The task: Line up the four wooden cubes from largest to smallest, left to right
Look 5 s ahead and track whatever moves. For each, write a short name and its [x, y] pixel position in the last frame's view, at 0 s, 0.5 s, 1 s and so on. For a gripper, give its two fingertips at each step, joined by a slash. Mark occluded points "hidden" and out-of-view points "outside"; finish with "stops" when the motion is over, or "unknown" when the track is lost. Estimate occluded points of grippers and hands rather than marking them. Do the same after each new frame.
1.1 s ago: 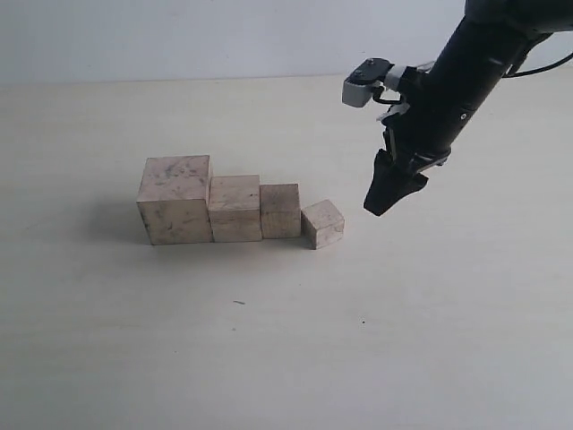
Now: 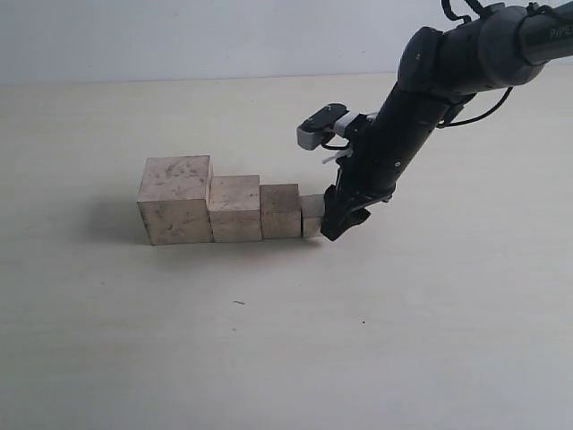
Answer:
robot's right gripper: [327, 238]/[347, 216] [322, 234]/[343, 214] [322, 237]/[342, 217] [313, 232]/[335, 214] [316, 233]/[337, 215] [350, 158]/[375, 136] [353, 214]/[353, 214] [339, 215]/[340, 215] [335, 211]/[336, 211] [339, 200]/[339, 200] [365, 76]/[365, 76]

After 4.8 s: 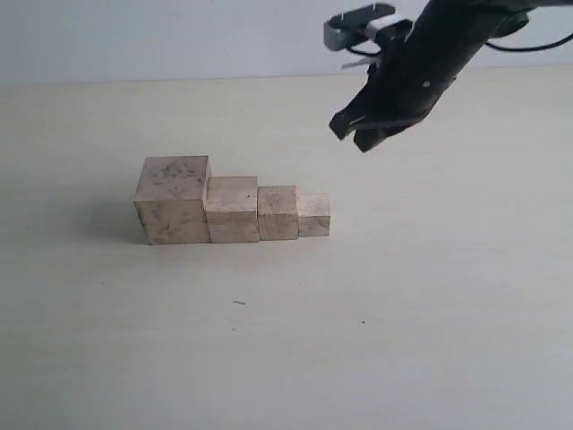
robot's right gripper: [360, 143]/[360, 143] [392, 10]/[393, 10] outside outside outside outside outside outside stops

